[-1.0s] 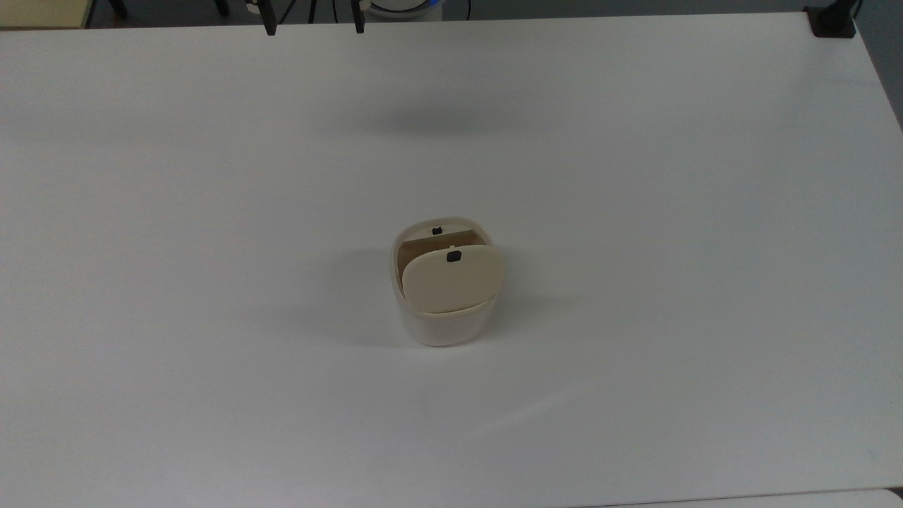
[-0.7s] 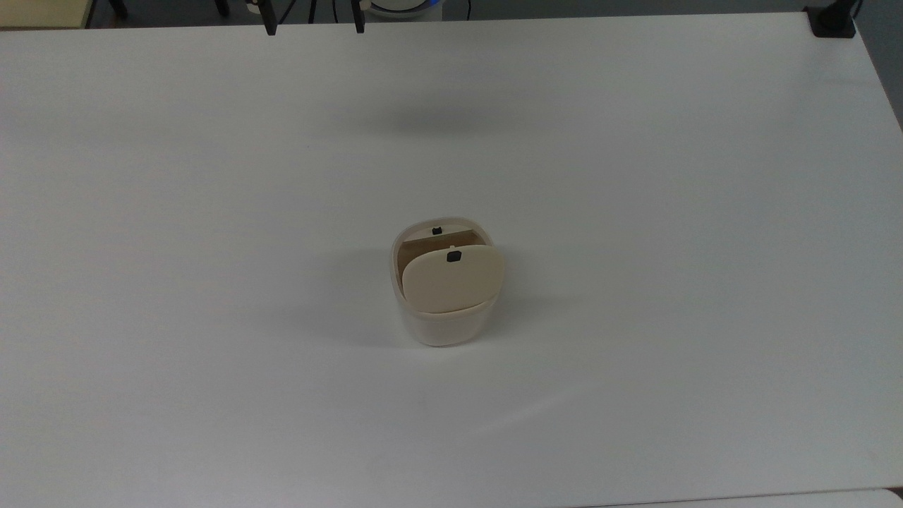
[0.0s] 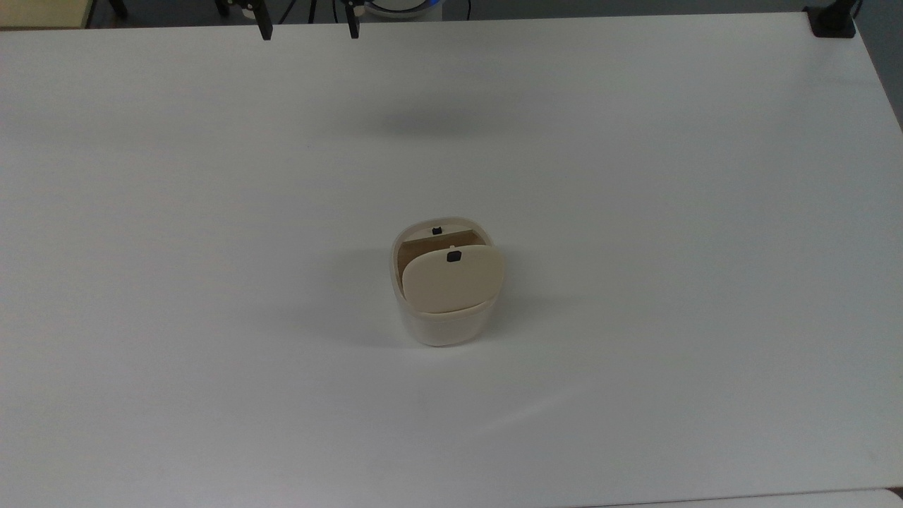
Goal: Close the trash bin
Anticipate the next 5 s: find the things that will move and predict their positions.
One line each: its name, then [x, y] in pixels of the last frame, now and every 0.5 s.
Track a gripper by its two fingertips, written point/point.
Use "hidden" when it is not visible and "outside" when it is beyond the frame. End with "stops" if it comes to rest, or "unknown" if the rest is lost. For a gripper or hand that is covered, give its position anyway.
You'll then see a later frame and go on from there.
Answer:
gripper: [274, 39]/[353, 37] [287, 43]/[362, 57] [341, 109]/[394, 139] [411, 225]/[426, 239] [447, 265]/[447, 266] [454, 277]/[454, 278] [458, 272]/[459, 273] [445, 254]/[445, 255] [442, 250]/[442, 251] [439, 249]/[440, 249] [405, 188]/[409, 191]

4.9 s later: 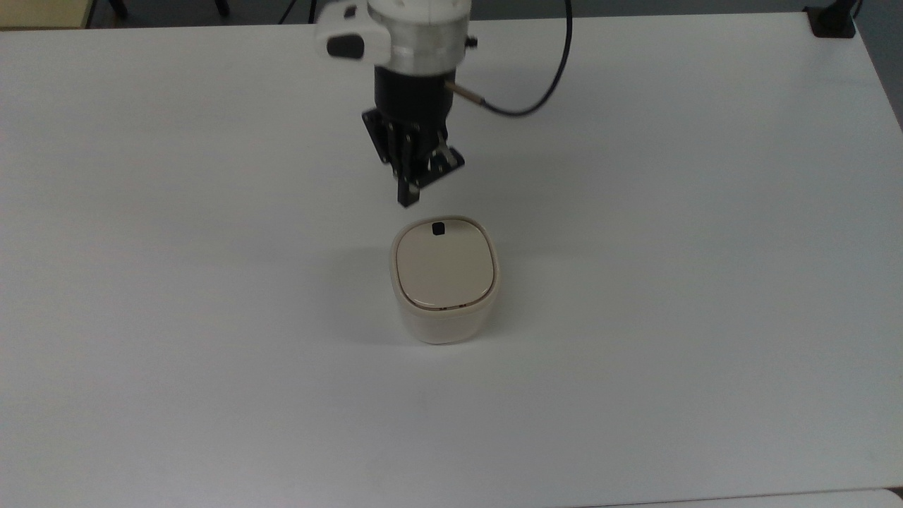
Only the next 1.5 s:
gripper: [408, 201]/[410, 202] [368, 73]/[417, 102] [338, 20]/[414, 35] [296, 26]/[376, 26]

